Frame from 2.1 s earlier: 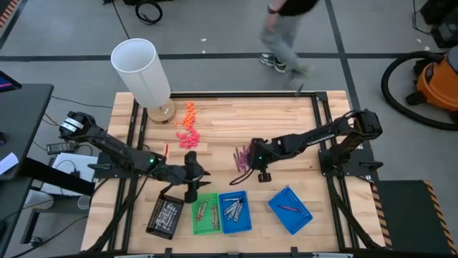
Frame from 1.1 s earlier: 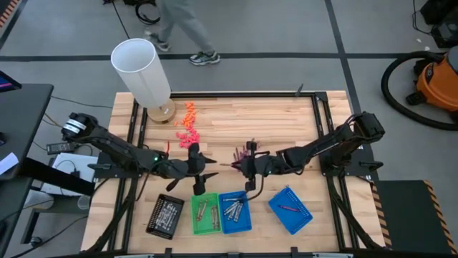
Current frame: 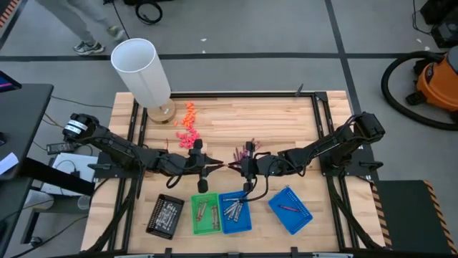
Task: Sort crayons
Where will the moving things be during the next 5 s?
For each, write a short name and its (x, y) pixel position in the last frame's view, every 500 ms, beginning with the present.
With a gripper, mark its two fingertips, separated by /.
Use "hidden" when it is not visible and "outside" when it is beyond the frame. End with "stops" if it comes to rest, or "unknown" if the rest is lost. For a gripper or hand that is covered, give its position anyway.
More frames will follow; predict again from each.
brown crayon: (227, 165) (216, 183) (206, 201) (203, 210) stops
brown crayon: (254, 148) (255, 149) (255, 150) hidden hidden hidden hidden (255, 150) (256, 150) (256, 150) (248, 160)
robot's left gripper: (223, 162)/(224, 164) (221, 168)/(221, 169) (207, 198)/(207, 199) (204, 210)/(204, 211) (203, 210)/(203, 215) (208, 208)/(206, 215) (210, 204)/(208, 211) (210, 204)/(208, 211) (209, 205)/(207, 212) (209, 205)/(207, 212) (217, 190)/(216, 198)
robot's right gripper: (229, 167)/(229, 165) (229, 175)/(229, 168) (232, 172)/(232, 164) (233, 170)/(234, 163) (243, 162)/(244, 156) (252, 155)/(253, 150) (255, 155)/(256, 149) (254, 154)/(255, 148) (258, 155)/(258, 150) (261, 158)/(261, 156) (254, 163)/(254, 162)

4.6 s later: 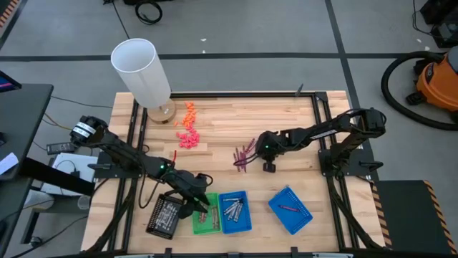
brown crayon: (256, 150) (246, 162) (238, 171) (235, 171) (234, 169) (234, 169) (234, 169) (233, 169) (232, 171) (226, 183) (217, 193)
robot's left gripper: (209, 205)/(207, 212) (218, 184)/(218, 192) (223, 171)/(223, 179) (227, 165)/(228, 174) (228, 165)/(228, 169) (229, 168)/(229, 168) (228, 168)/(228, 172) (230, 163)/(231, 170) (231, 167)/(231, 167) (228, 180)/(228, 181) (219, 190)/(219, 191)
robot's right gripper: (261, 158)/(261, 158) (250, 165)/(250, 164) (238, 174)/(238, 172) (235, 173)/(235, 171) (234, 171)/(234, 170) (234, 171)/(234, 170) (233, 171)/(233, 169) (233, 171)/(232, 170) (233, 171)/(232, 170) (237, 179)/(235, 171) (240, 178)/(239, 170)

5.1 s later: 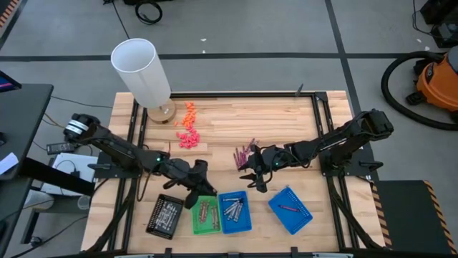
brown crayon: (215, 195) (209, 203) (203, 211) stops
brown crayon: (249, 151) (249, 151) (249, 151) (249, 151) (249, 151) (250, 150) (250, 149) (250, 148) (250, 148) (246, 155) (239, 163)
purple crayon: (238, 156) (238, 156) (238, 156) (238, 156) (238, 156) (238, 156) (238, 156) (238, 156) (238, 156) (232, 160) (227, 164)
purple crayon: (237, 163) (237, 163) (237, 163) (237, 163) (237, 163) (237, 163) (237, 163) (237, 163) (237, 163) (232, 165) (228, 170)
mauve crayon: (250, 146) (250, 146) (250, 146) (250, 146) (250, 146) (250, 146) (248, 143) (245, 139) (242, 135) stops
robot's left gripper: (217, 192)/(217, 193) (206, 210)/(206, 211) (203, 210)/(203, 213) (202, 201)/(202, 208) (208, 180)/(208, 188) (210, 174)/(210, 182) (210, 174)/(210, 182) (210, 174)/(210, 182) (210, 174)/(210, 182) (210, 174)/(210, 182) (213, 167)/(214, 178)
robot's right gripper: (240, 178)/(239, 170) (240, 178)/(239, 170) (240, 178)/(239, 170) (239, 174)/(239, 166) (243, 164)/(244, 156) (254, 153)/(255, 146) (253, 144)/(254, 138) (255, 150)/(256, 144) (256, 152)/(257, 149) (254, 156)/(254, 154) (240, 165)/(240, 164)

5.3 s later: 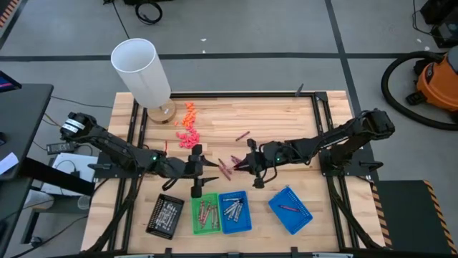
brown crayon: (233, 168) (230, 167) (228, 166) (223, 172) (210, 199) (200, 216) stops
robot's left gripper: (218, 166)/(219, 177) (223, 158)/(224, 168) (223, 162)/(223, 164) (222, 170)/(222, 170) (207, 202)/(207, 202) (201, 215)/(201, 216) (202, 214)/(199, 220) (217, 192)/(214, 199) (223, 167)/(222, 175) (223, 163)/(221, 170) (224, 161)/(222, 168)

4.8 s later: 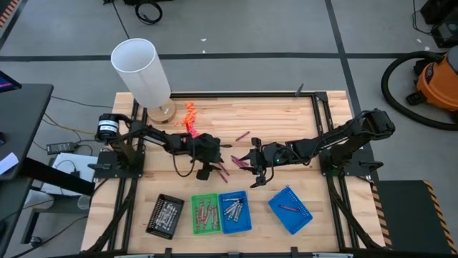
purple crayon: (223, 168) (224, 167) (224, 168) (224, 170) (222, 180) (226, 181) (232, 173) (236, 169) stops
robot's left gripper: (223, 163)/(221, 169) (222, 161)/(220, 166) (219, 165)/(219, 166) (220, 167)/(219, 167) (214, 182)/(214, 182) (219, 176)/(219, 177) (226, 169)/(226, 169) stops
robot's right gripper: (240, 168)/(239, 161) (239, 168)/(239, 161) (239, 168)/(239, 161) (242, 157)/(243, 150) (244, 152)/(246, 145) (238, 168)/(238, 161) (236, 173)/(236, 165) stops

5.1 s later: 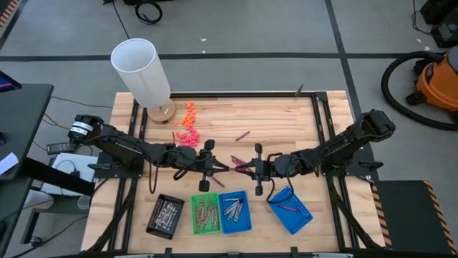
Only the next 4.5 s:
purple crayon: (237, 169) (235, 173) (260, 189) (286, 207) (288, 209) hidden hidden hidden hidden (285, 193)
robot's left gripper: (229, 168)/(229, 169) (227, 167)/(226, 175) (224, 167)/(223, 177) stops
robot's right gripper: (236, 170)/(236, 168) (238, 173)/(238, 171) (259, 189)/(259, 187) (288, 207)/(288, 206) (295, 217)/(296, 215) (286, 202)/(287, 198) (282, 188)/(282, 183) (283, 186)/(282, 181) (292, 181)/(291, 176) (296, 188)/(296, 183)

